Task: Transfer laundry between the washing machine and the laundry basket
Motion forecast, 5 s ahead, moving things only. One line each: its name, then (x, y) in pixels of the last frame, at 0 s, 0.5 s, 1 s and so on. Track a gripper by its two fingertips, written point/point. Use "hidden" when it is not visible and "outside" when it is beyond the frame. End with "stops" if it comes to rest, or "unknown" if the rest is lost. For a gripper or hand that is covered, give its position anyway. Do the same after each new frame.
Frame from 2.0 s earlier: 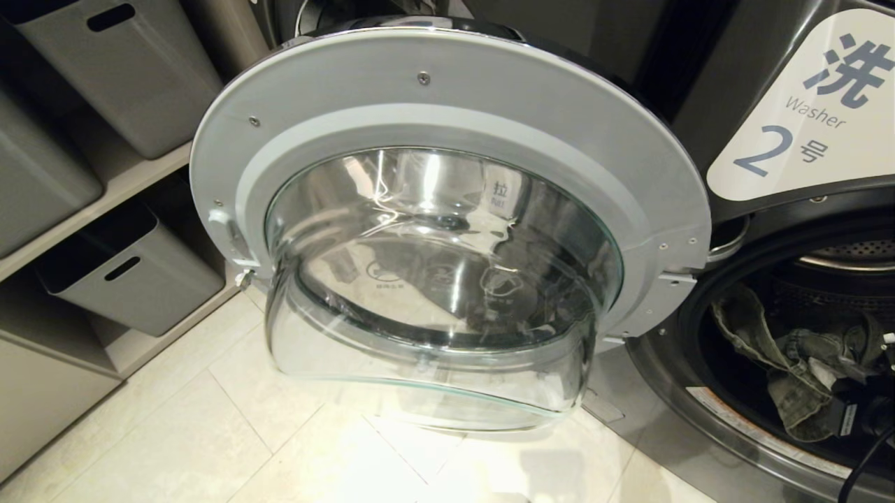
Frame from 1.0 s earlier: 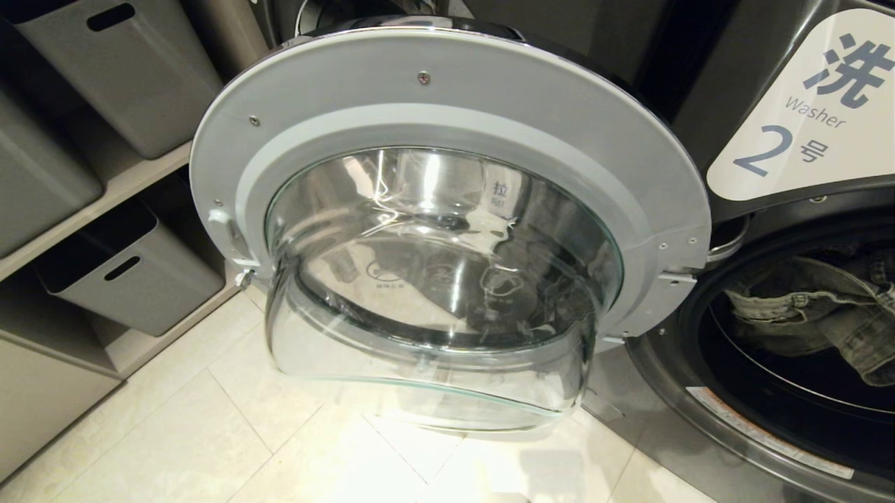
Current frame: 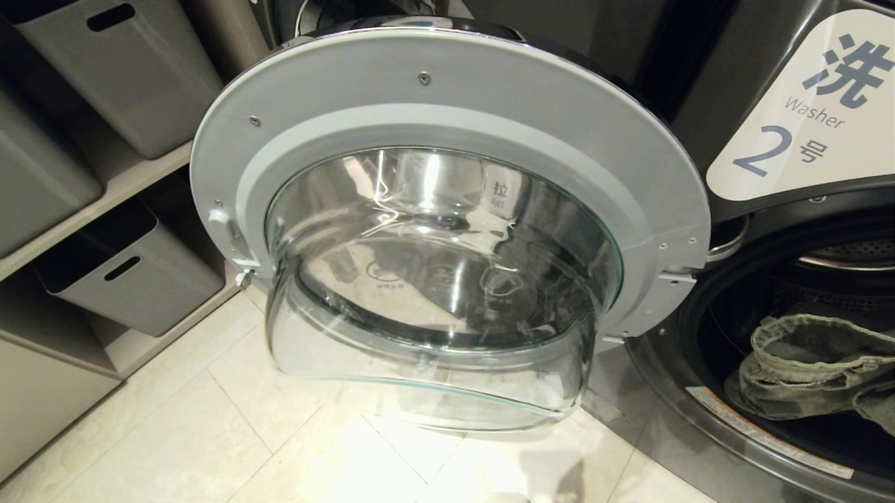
olive green garment: (828, 369) (842, 379) (861, 397) (869, 410) (866, 426) (872, 446) (879, 473) hidden hidden hidden hidden

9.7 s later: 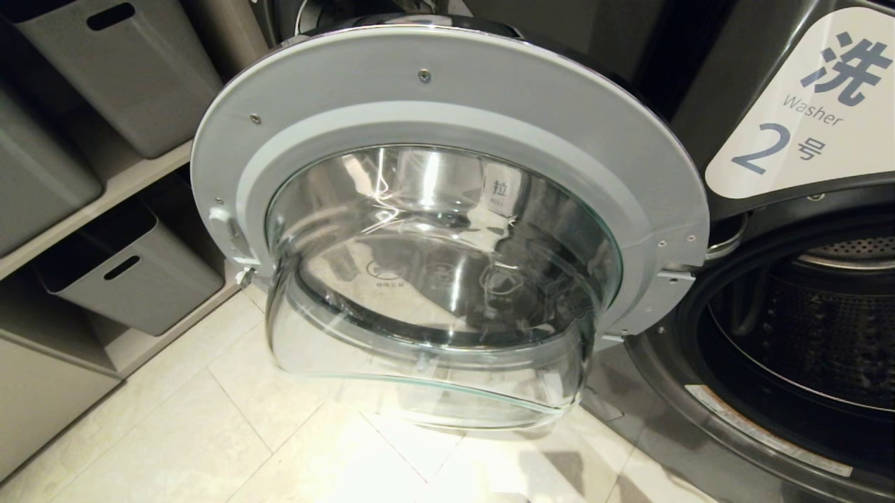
round glass washer door: (447, 231) (447, 233) (448, 253) (449, 273) (450, 282) (450, 291) stops

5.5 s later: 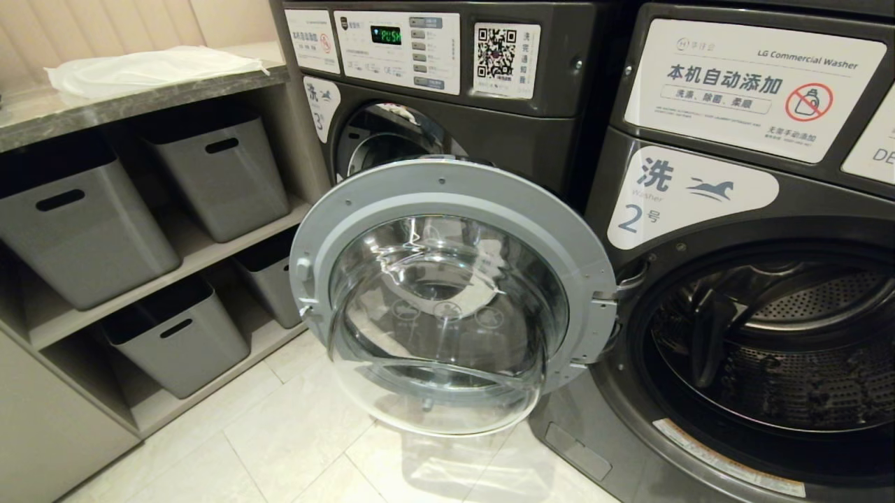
olive green garment: hidden hidden hidden hidden hidden hidden hidden hidden (719, 490) (698, 478) (697, 470)
round glass washer door: (450, 292) (450, 292) (444, 292) (436, 292) (371, 301) (327, 307) (318, 310) (302, 314) (177, 366) (144, 376) (157, 355)

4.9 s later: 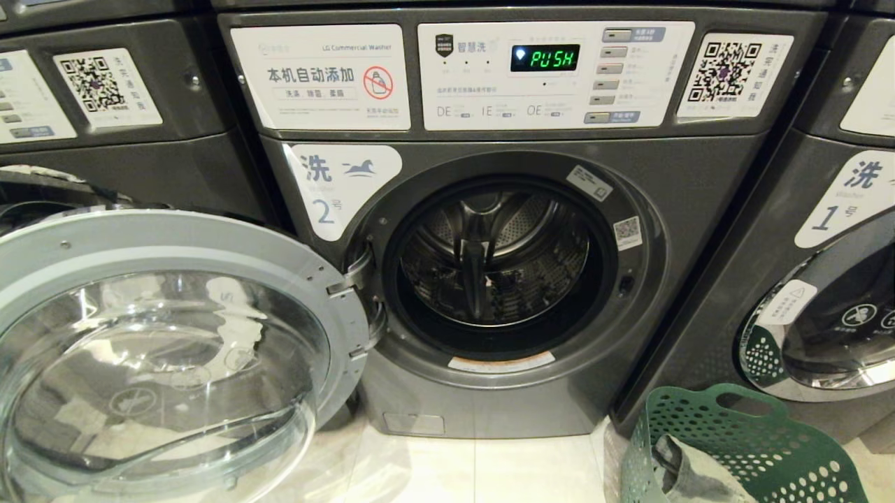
olive green garment: (699, 475) (691, 455) (684, 437) stops
round glass washer door: (151, 363) (172, 331) (190, 303) (190, 303) (190, 303) (190, 303) (190, 303) (190, 303) (190, 303) (186, 312) (184, 349)
robot's left gripper: outside outside outside outside outside/(63, 19) outside/(55, 77) outside/(42, 83) (68, 136)/(71, 136) (81, 162)/(84, 161) (92, 205)/(95, 204) (106, 243)/(109, 242)

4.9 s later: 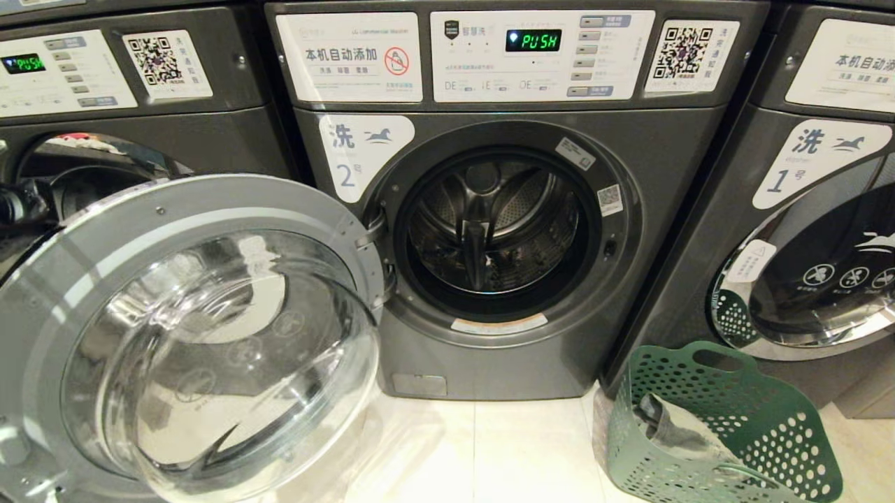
round glass washer door: (178, 340) (213, 371) (417, 361) (448, 318) (479, 275) (504, 242) (509, 249) (511, 255) (510, 249) (507, 244) (504, 240)
robot's left gripper: (101, 234)/(104, 233) (144, 270)/(147, 269) (254, 339)/(256, 339) (173, 378)/(175, 378) outside outside outside outside outside outside outside
robot's right gripper: outside outside outside outside (847, 402)/(850, 402) (684, 295)/(686, 295) (619, 291)/(621, 291) (609, 288)/(611, 288) (637, 298)/(639, 298) (639, 284)/(641, 284) (626, 263)/(627, 263)

